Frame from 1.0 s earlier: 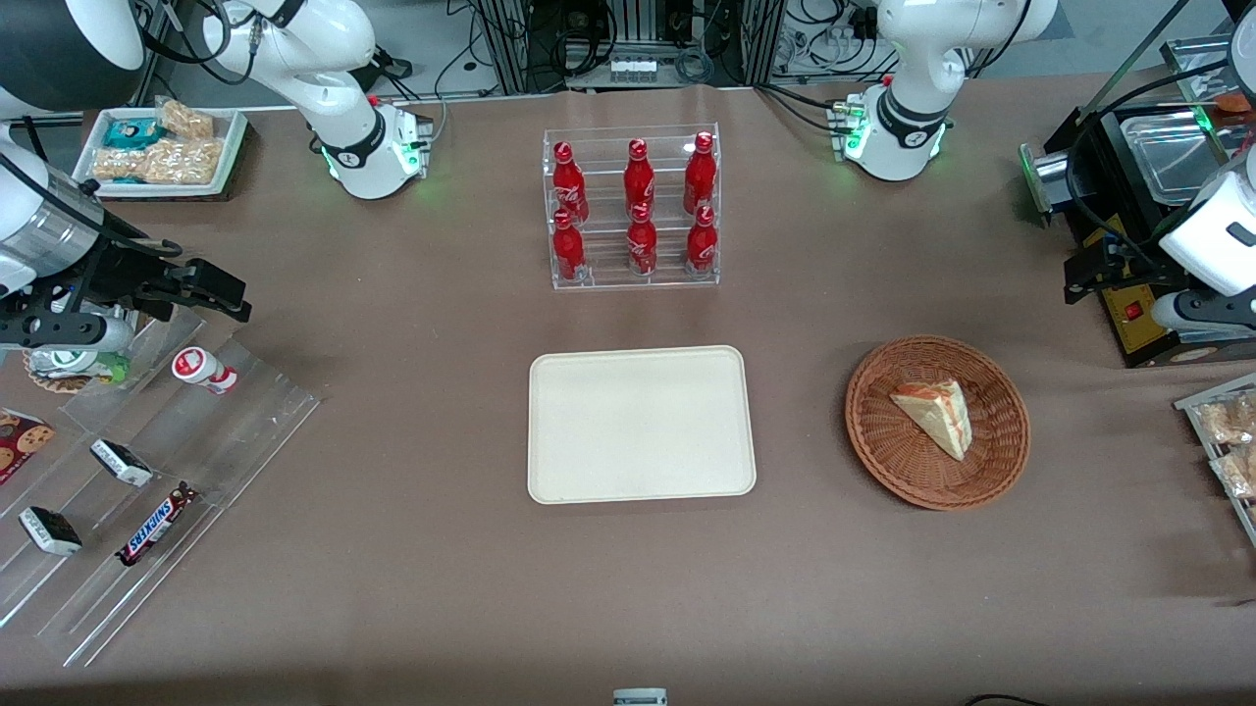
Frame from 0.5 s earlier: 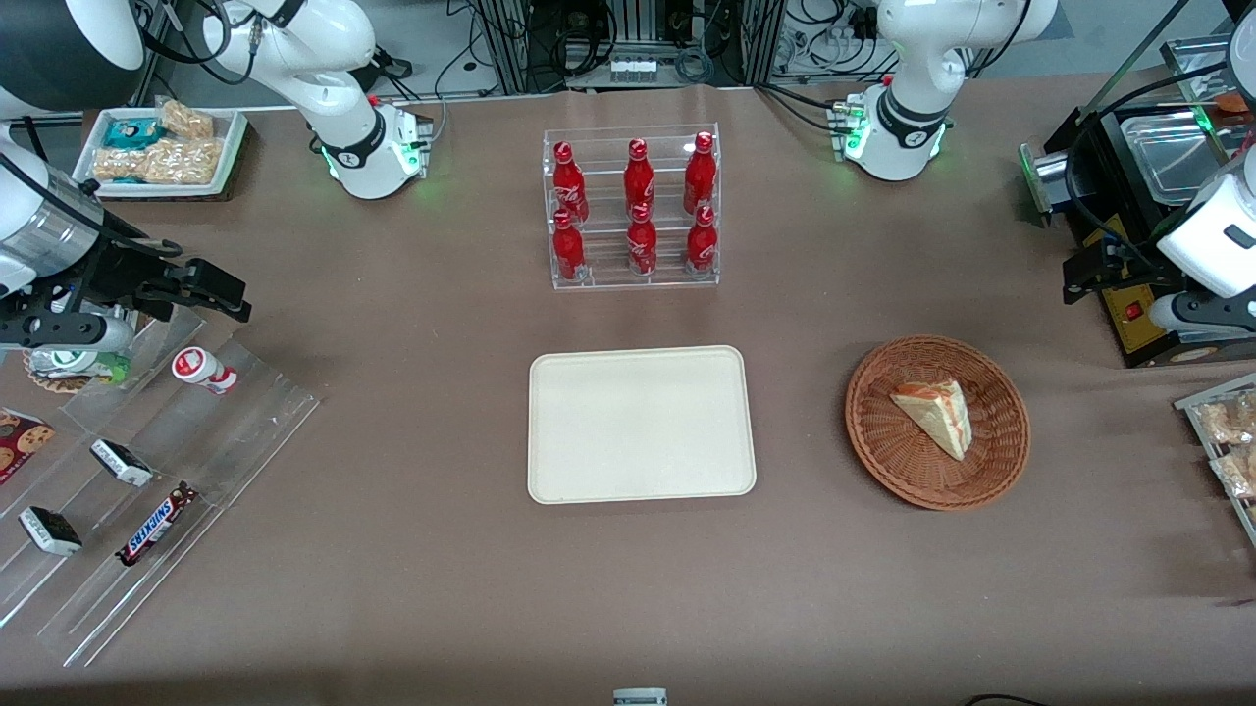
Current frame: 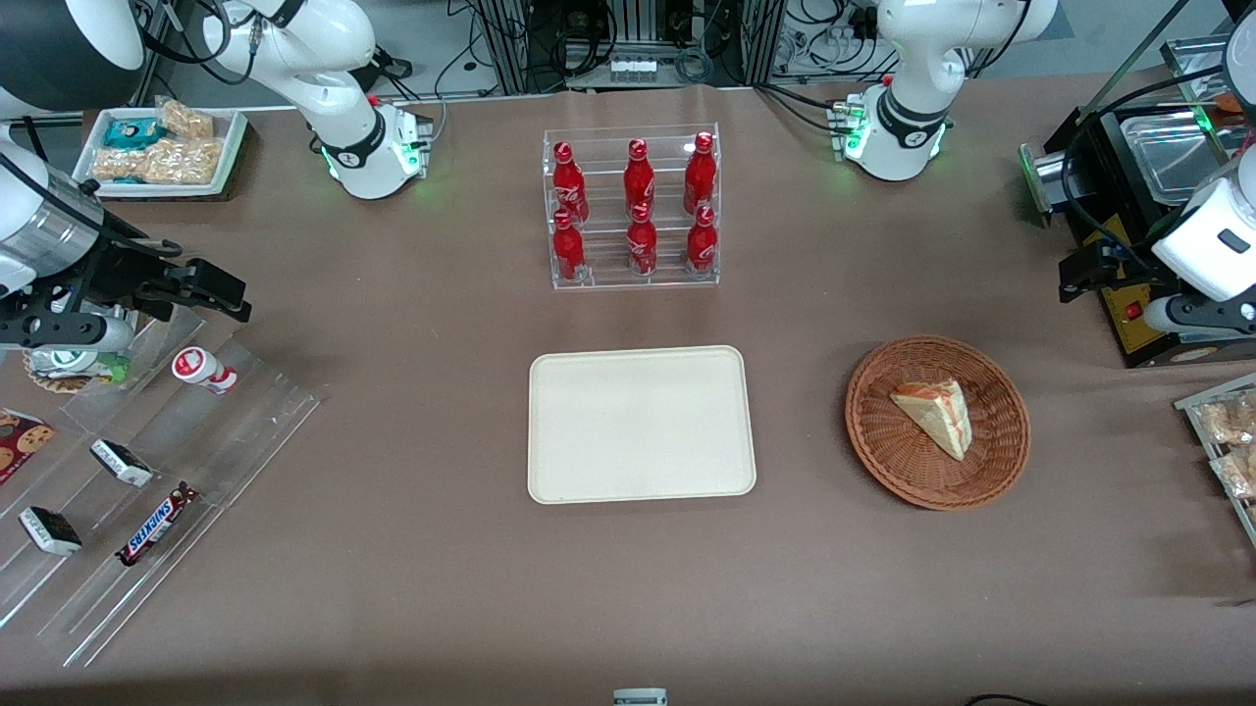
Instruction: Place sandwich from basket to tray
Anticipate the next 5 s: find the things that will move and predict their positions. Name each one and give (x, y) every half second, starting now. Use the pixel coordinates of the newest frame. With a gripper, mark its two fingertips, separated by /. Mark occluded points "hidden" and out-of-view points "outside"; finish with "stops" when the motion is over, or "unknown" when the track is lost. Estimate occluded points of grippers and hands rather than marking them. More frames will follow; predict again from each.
triangular sandwich: (936, 416) (936, 416) (936, 416) (936, 416) (936, 416) (928, 418) (862, 421) (737, 439) (648, 421) stops
gripper: (1065, 295)/(1148, 301) (1028, 324)/(1102, 329) (968, 379)/(1026, 371) (957, 412)/(989, 373) (936, 418)/(961, 378) (938, 410)/(947, 396) (880, 406)/(888, 400) (741, 415)/(748, 414) (650, 393)/(657, 392) (641, 395)/(649, 394) (616, 402)/(659, 398)

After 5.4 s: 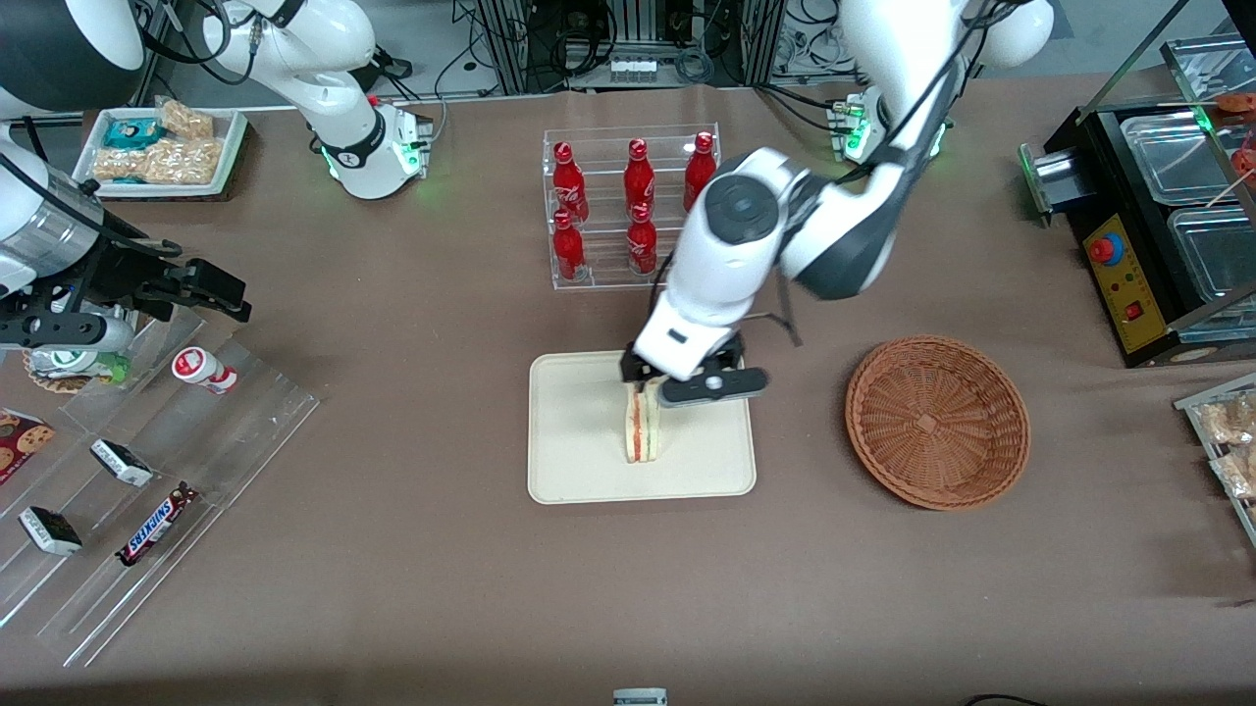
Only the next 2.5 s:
gripper: (643, 388)/(705, 379) (778, 374)/(842, 354) (928, 364)/(996, 347) (1030, 328)/(1102, 318) (1070, 298)/(1150, 295) (1071, 285)/(1153, 286)

